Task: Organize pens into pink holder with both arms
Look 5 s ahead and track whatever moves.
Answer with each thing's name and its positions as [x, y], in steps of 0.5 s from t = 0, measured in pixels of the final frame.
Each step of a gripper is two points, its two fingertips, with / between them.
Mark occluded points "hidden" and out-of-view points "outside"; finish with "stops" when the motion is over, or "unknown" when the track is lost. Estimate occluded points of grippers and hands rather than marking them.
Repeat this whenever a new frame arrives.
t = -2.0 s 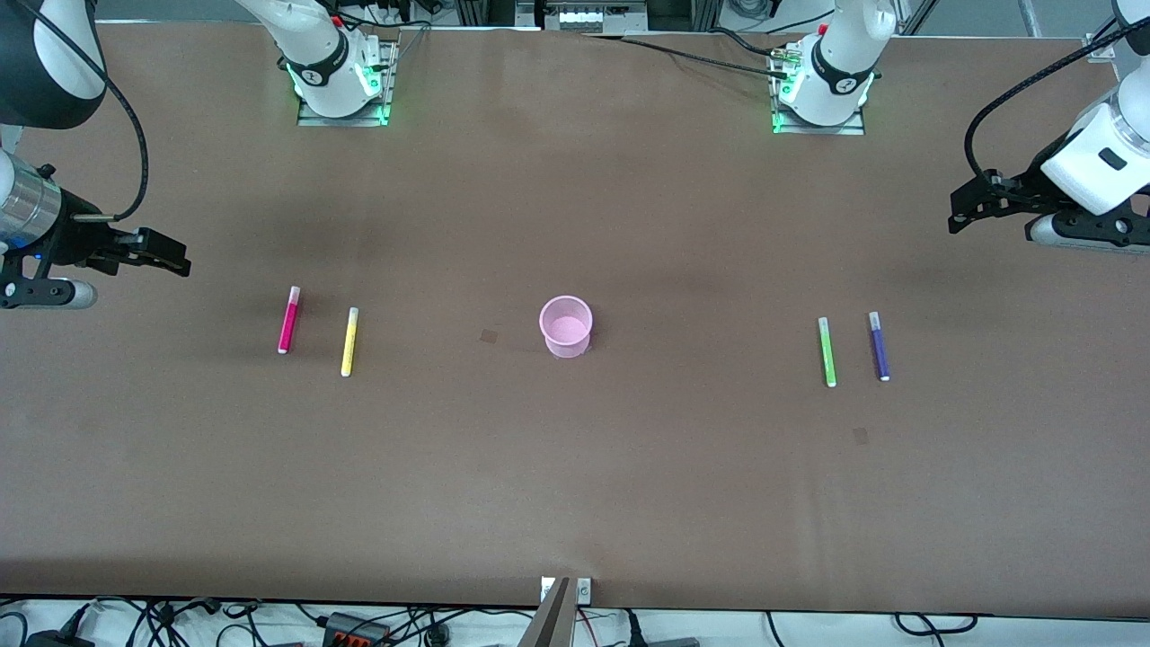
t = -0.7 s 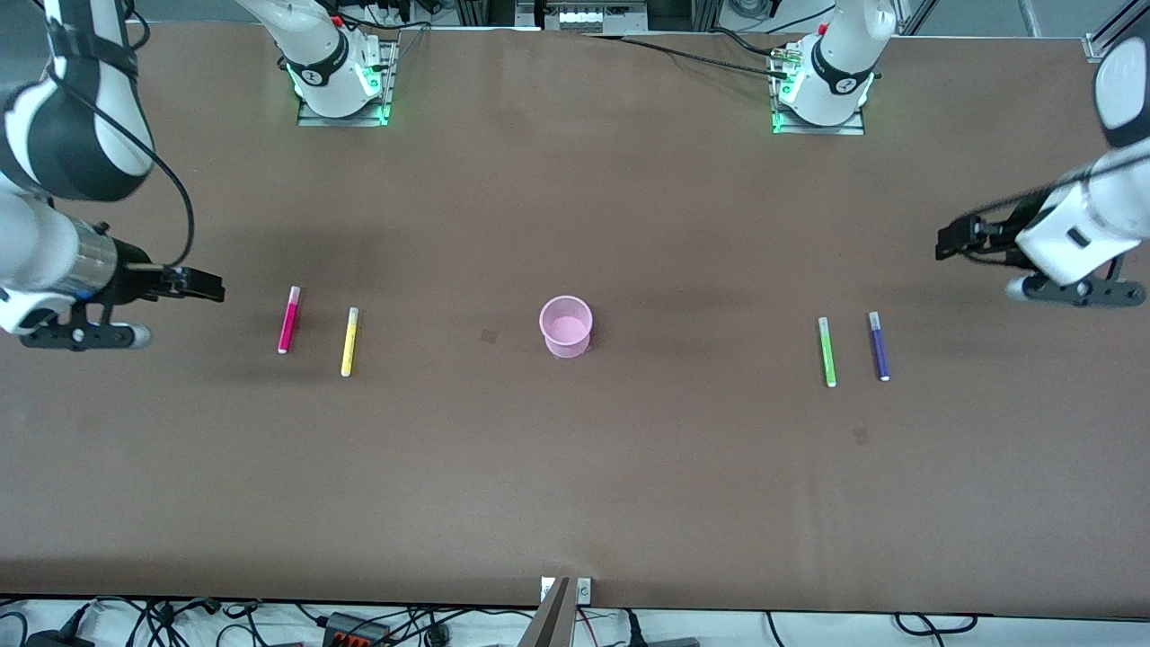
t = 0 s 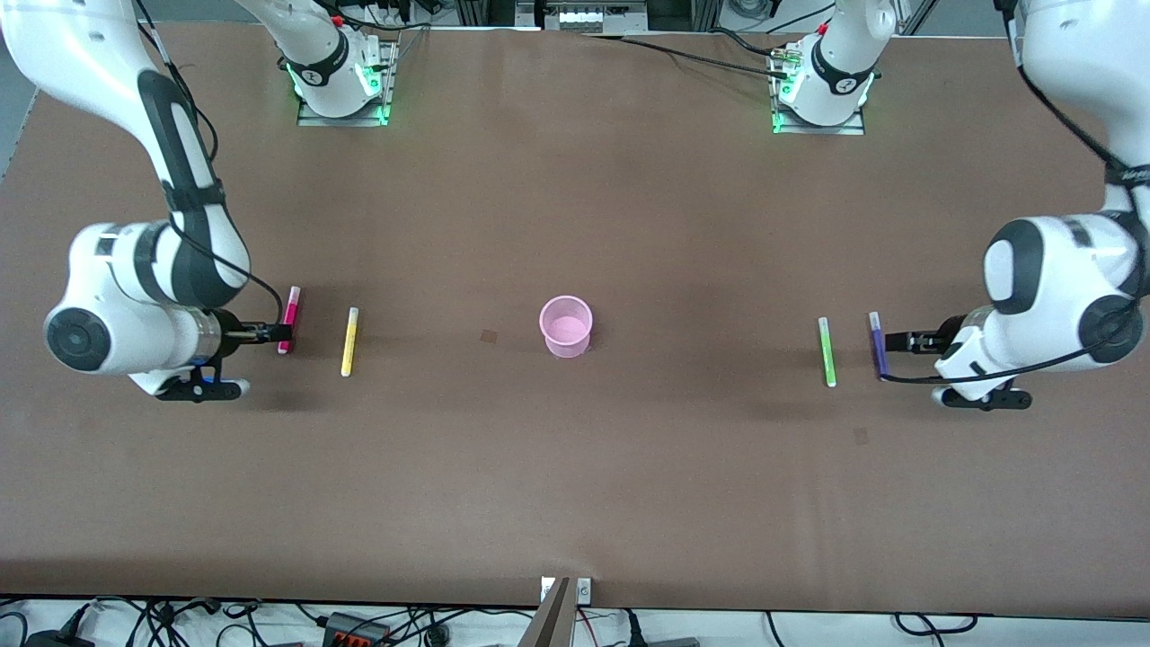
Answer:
purple pen: [879, 345] [879, 345] [881, 345] [883, 345] [891, 333] [847, 307] [706, 285] [591, 299] [551, 318] stops
robot's left gripper: [887, 347]/[938, 348] [860, 356]/[905, 357] [869, 367]/[902, 369] [880, 371]/[889, 371] [892, 359]/[901, 359] [860, 336]/[870, 338] [688, 303]/[696, 309] [559, 300]/[563, 310] [520, 319]/[521, 328] [526, 312]/[526, 321] [533, 305]/[532, 313]
robot's right gripper: [235, 332]/[285, 332] [257, 340]/[303, 341] [261, 340]/[306, 341] [260, 348]/[304, 349] [268, 339]/[302, 340] [263, 341]/[292, 343] [267, 344]/[293, 345] [271, 348]/[290, 348] [272, 343]/[294, 343] [279, 342]/[288, 343] [289, 335]/[298, 333]

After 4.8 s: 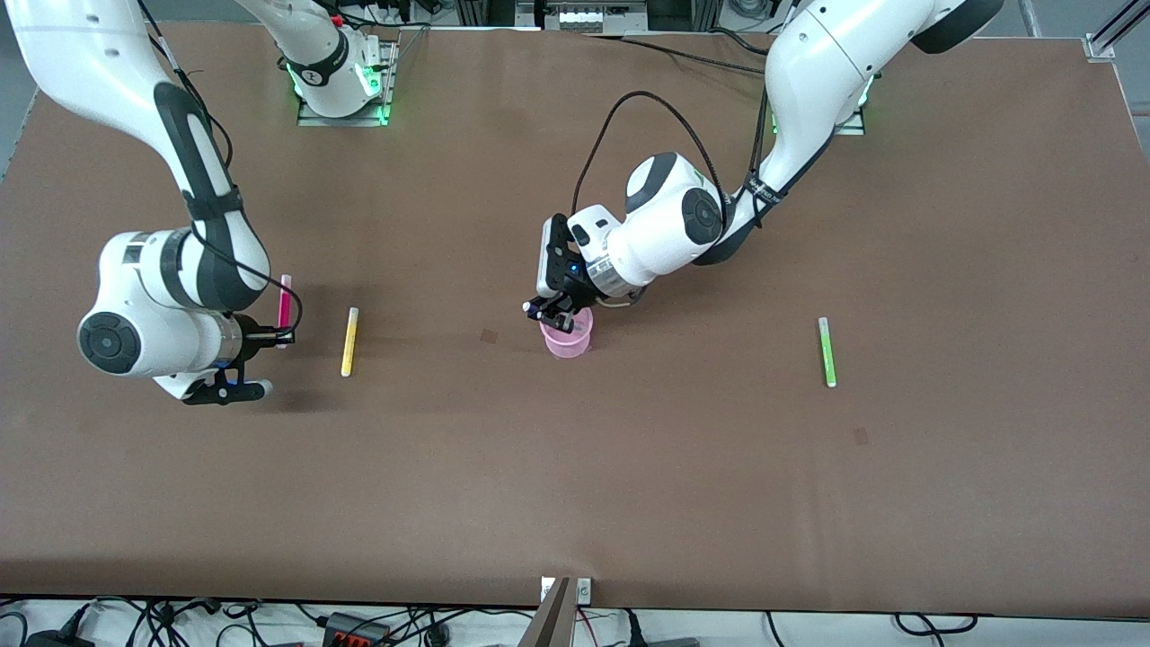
pink pen: [284, 311] [348, 306] hidden hidden [579, 320] [583, 320] [590, 321] [598, 322] [601, 317] stops
robot's left gripper: [531, 307]/[530, 316] [539, 302]/[537, 320] [552, 286]/[546, 333] [632, 277]/[625, 331] [795, 318]/[811, 370] [892, 294]/[924, 346] [944, 294]/[992, 341] [934, 276]/[1005, 289] [961, 245]/[1037, 249] [955, 244]/[1028, 249] [953, 248]/[1025, 253]
robot's right gripper: [278, 337]/[287, 336] [347, 336]/[357, 332] [424, 354]/[431, 346] [485, 364]/[490, 354] [562, 341]/[566, 331] [619, 325]/[621, 315] [616, 331]/[617, 322] [618, 331]/[618, 321] [624, 323]/[624, 314] [619, 311]/[619, 302] [616, 311]/[615, 302]

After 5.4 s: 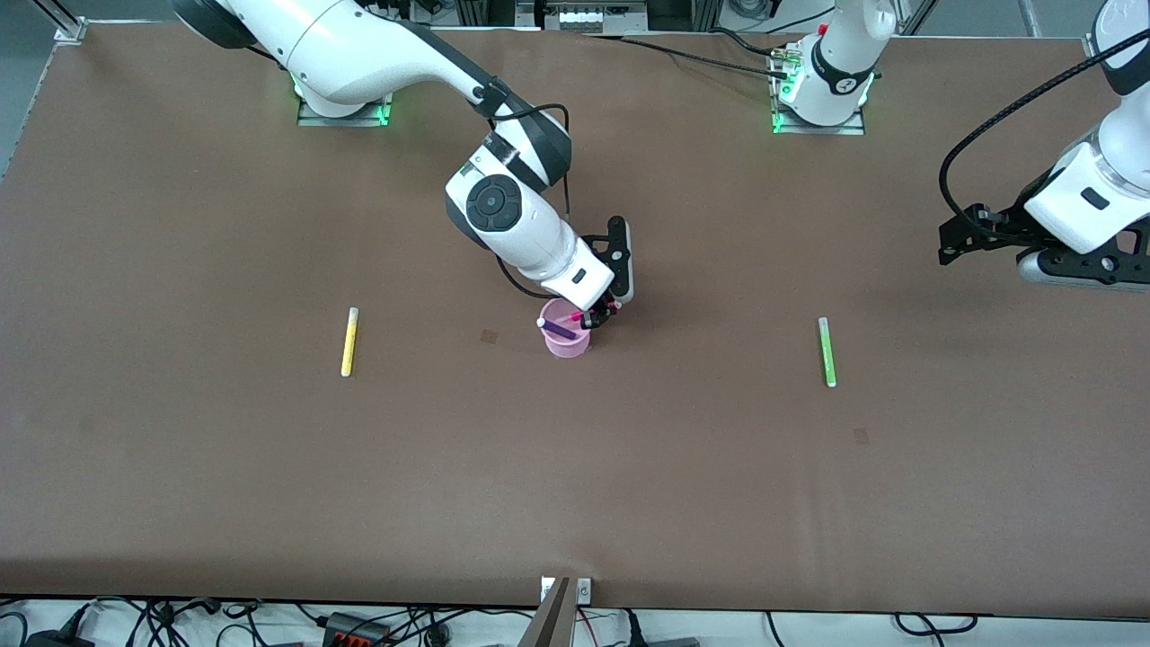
robot's left gripper: [943, 259]/[1014, 265] [950, 256]/[1023, 262] [956, 245]/[1029, 250] [956, 244]/[1029, 249] [957, 243]/[1030, 249] [956, 243]/[1029, 248] [960, 243]/[1034, 248] [957, 241]/[1031, 246] [939, 238]/[1013, 245] stops
robot's right gripper: [611, 313]/[611, 304] [608, 313]/[608, 304] [601, 317]/[601, 308] [599, 326]/[598, 299] [604, 330]/[606, 280] [549, 304]/[578, 253] [478, 310]/[526, 279] [385, 315]/[437, 310] [265, 319]/[324, 327] [139, 301]/[203, 321] [42, 287]/[116, 299]

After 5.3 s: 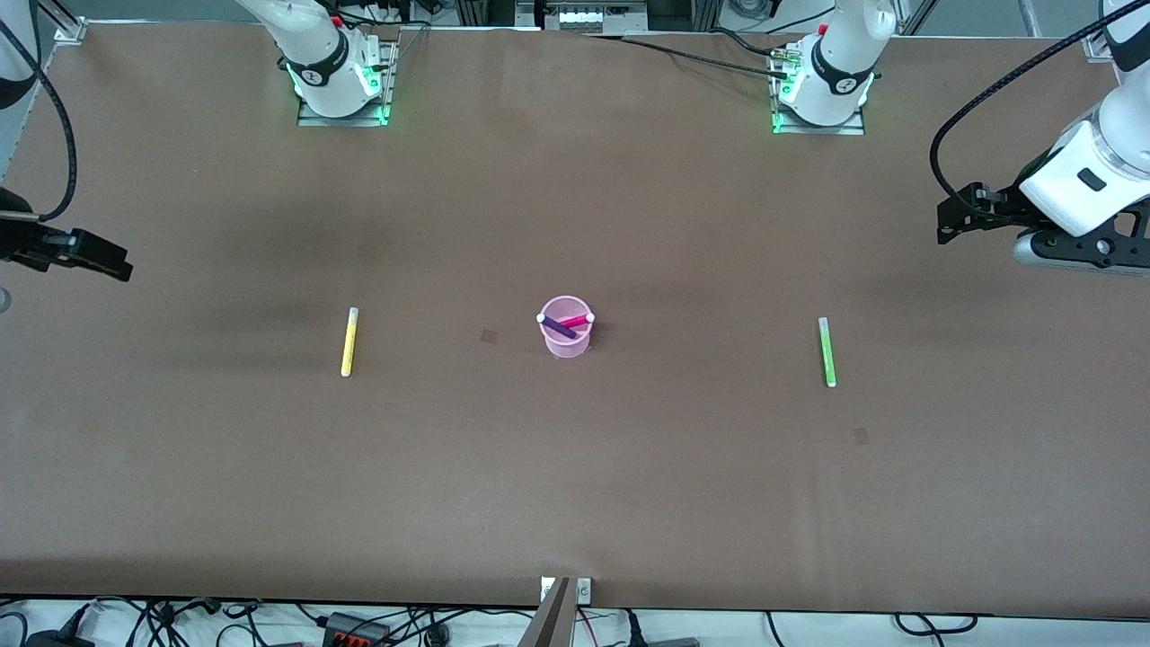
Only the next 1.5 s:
robot's right gripper: [50, 266]/[125, 275] [75, 246]/[147, 251] [74, 240]/[147, 245] [86, 242]/[156, 245]

